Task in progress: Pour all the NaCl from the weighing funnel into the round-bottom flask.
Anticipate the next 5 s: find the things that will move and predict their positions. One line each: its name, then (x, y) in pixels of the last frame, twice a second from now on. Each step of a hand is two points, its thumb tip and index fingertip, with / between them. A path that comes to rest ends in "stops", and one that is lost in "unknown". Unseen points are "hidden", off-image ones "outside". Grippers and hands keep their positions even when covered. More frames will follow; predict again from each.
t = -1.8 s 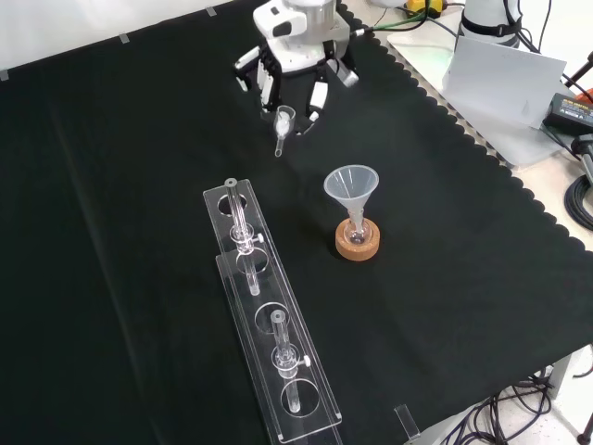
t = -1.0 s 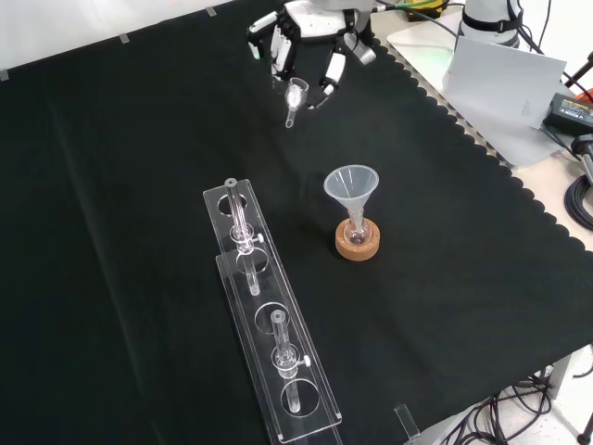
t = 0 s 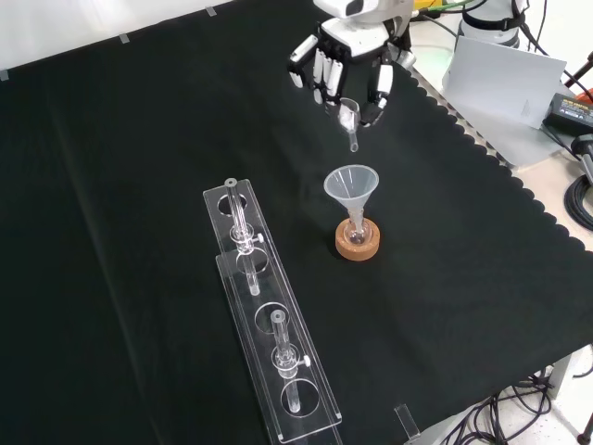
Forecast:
glass weighing funnel: (349, 120) (356, 128) (347, 126) (344, 127) (341, 128) (338, 132) (333, 133) (326, 134) stops
five-fingered robot hand: (364, 123)/(332, 110) (372, 130)/(338, 121) (362, 127)/(330, 120) (359, 127)/(327, 121) (356, 127)/(324, 123) (352, 131)/(320, 127) (347, 133)/(315, 129) (341, 133)/(309, 131) stops

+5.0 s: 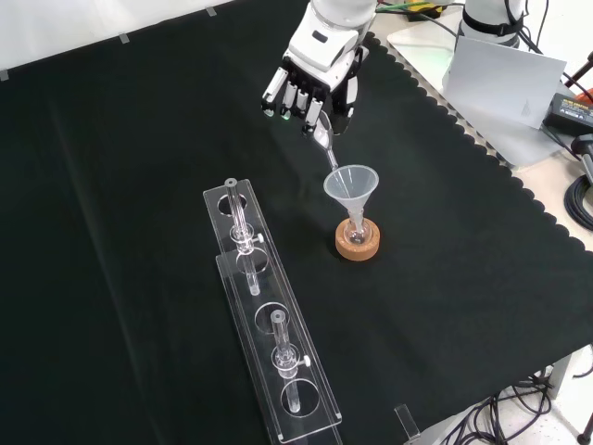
glass weighing funnel: (323, 135) (326, 138) (331, 142) (336, 146) (339, 148) stops
five-fingered robot hand: (337, 131)/(308, 133) (340, 133)/(311, 137) (344, 136)/(317, 141) (348, 138)/(322, 145) (351, 139)/(326, 148) (351, 138)/(328, 148) (350, 138)/(330, 148) (349, 137)/(330, 148) stops

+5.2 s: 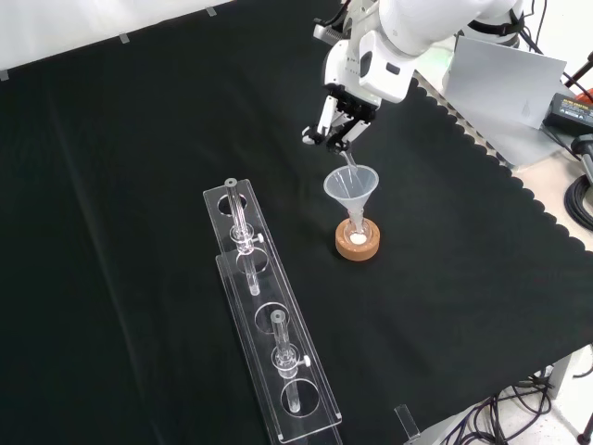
glass weighing funnel: (344, 148) (344, 152) (344, 151) (337, 149) (331, 148) (330, 148) (331, 149) (333, 150) (336, 154) (336, 160) (331, 159)
five-fingered robot hand: (347, 138)/(335, 149) (347, 141)/(335, 152) (347, 141)/(337, 152) (342, 139)/(331, 149) (336, 138)/(324, 146) (335, 138)/(324, 146) (337, 139)/(326, 148) (338, 140)/(328, 148) (342, 143)/(332, 152) (343, 149)/(333, 158) (340, 148)/(329, 157)

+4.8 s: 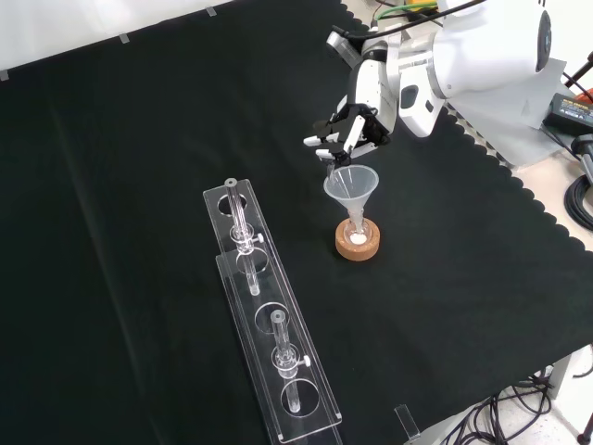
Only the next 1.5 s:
glass weighing funnel: (332, 162) (331, 155) (330, 146) (328, 128)
five-fingered robot hand: (340, 151)/(330, 160) (339, 144)/(328, 152) (338, 135)/(325, 142) (335, 115)/(322, 121)

